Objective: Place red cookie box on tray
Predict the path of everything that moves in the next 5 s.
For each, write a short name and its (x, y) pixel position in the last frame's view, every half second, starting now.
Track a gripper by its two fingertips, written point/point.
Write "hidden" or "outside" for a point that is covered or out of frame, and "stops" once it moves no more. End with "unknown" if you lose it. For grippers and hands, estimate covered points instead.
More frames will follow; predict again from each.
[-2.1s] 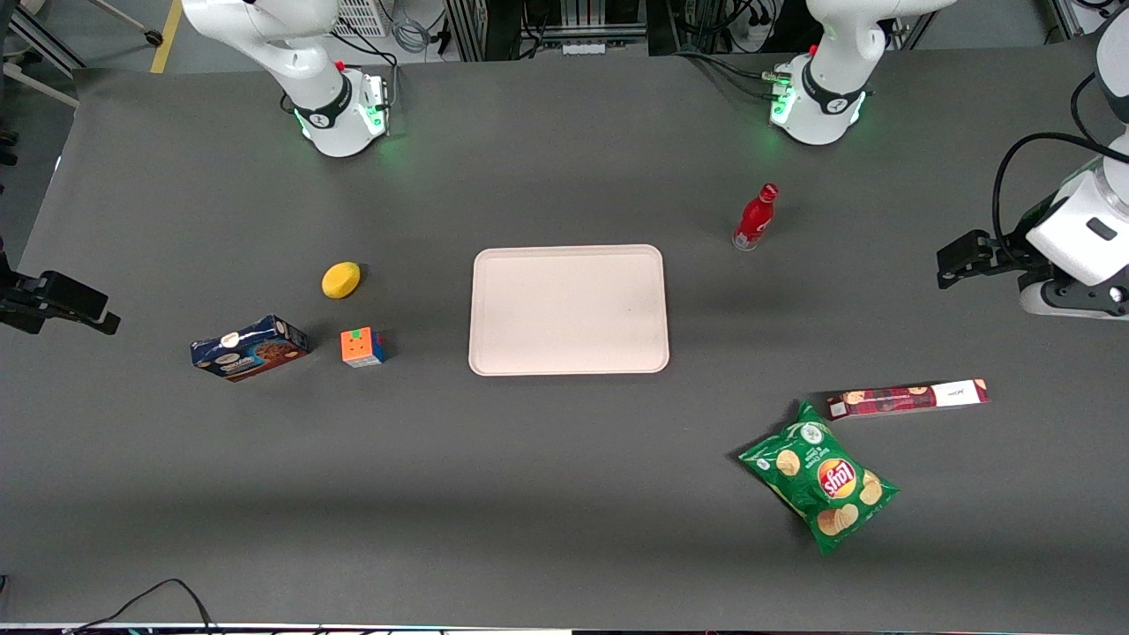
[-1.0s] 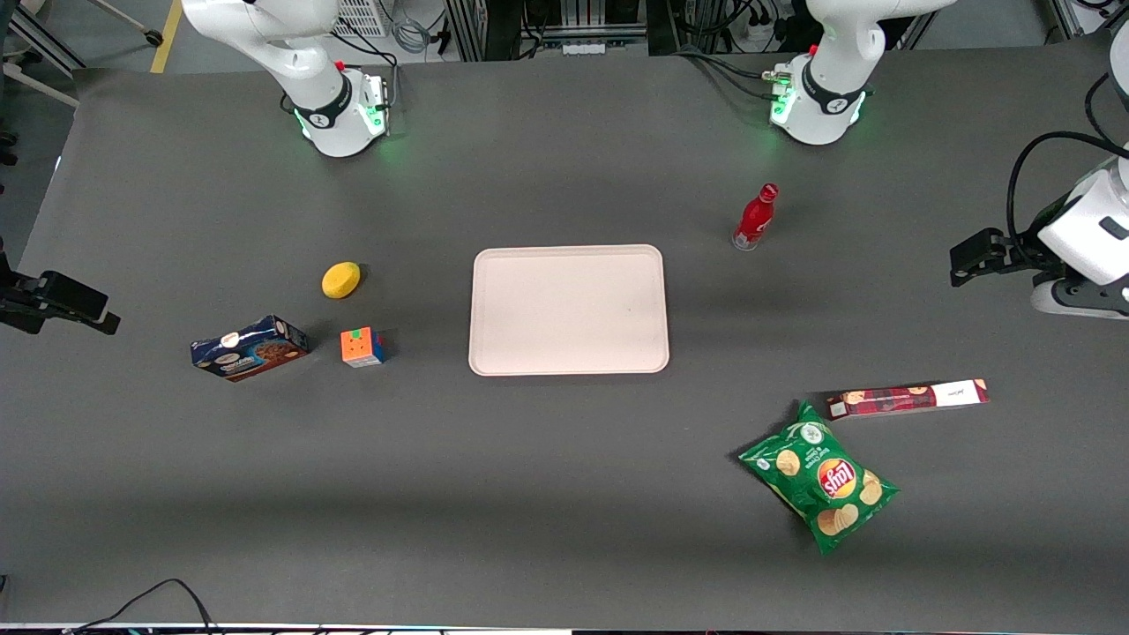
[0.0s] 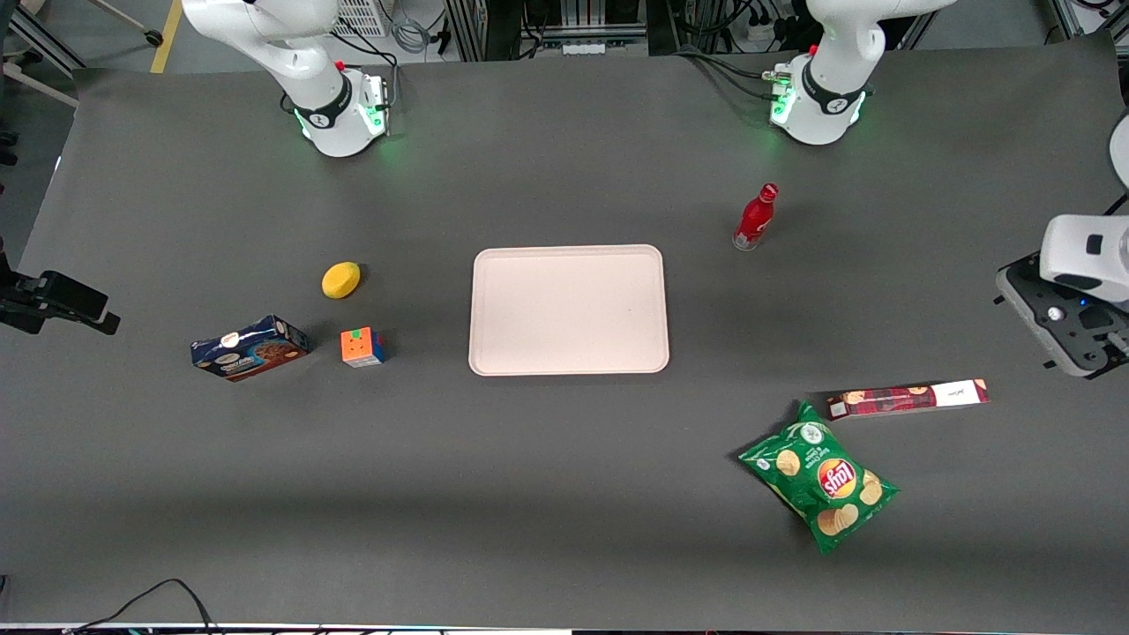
red cookie box: (907, 399) (907, 399) (907, 399) (907, 399) (907, 399) (907, 399) (907, 399) (928, 411) (1000, 393) (990, 372) (874, 338)
gripper: (1000, 302)/(1046, 361) (969, 345)/(1004, 402) (941, 363)/(965, 416) (918, 368)/(936, 418) (908, 374)/(922, 423) (905, 377)/(916, 425) (905, 389)/(912, 417) (922, 410)/(924, 419) (999, 391)/(1003, 401) (1004, 366)/(1010, 377) (883, 335)/(893, 342)

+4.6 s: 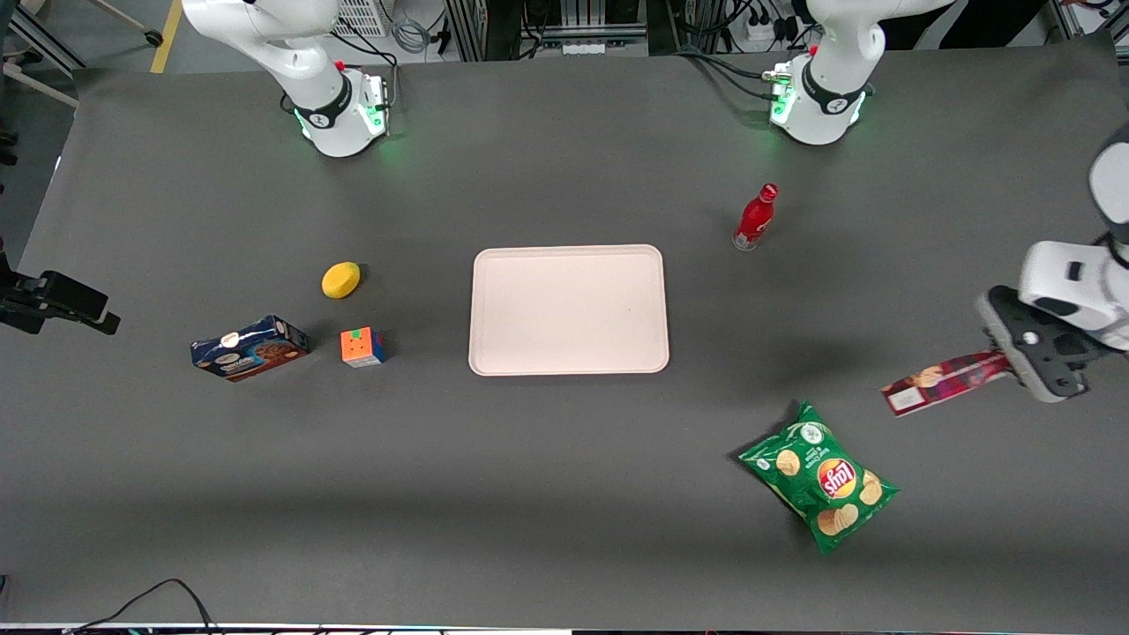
red cookie box: (984, 369) (852, 332) (730, 290) (655, 250) (635, 264) (640, 284) (639, 296) (642, 310) stops
gripper: (986, 361)/(992, 372) (860, 326)/(870, 333) (721, 266)/(732, 267) (634, 227)/(644, 226) (624, 249)/(633, 249) (634, 277)/(642, 277) (630, 287)/(638, 287) (634, 305)/(642, 304) (620, 305)/(654, 302) (616, 307)/(663, 303) (663, 273)/(722, 280)

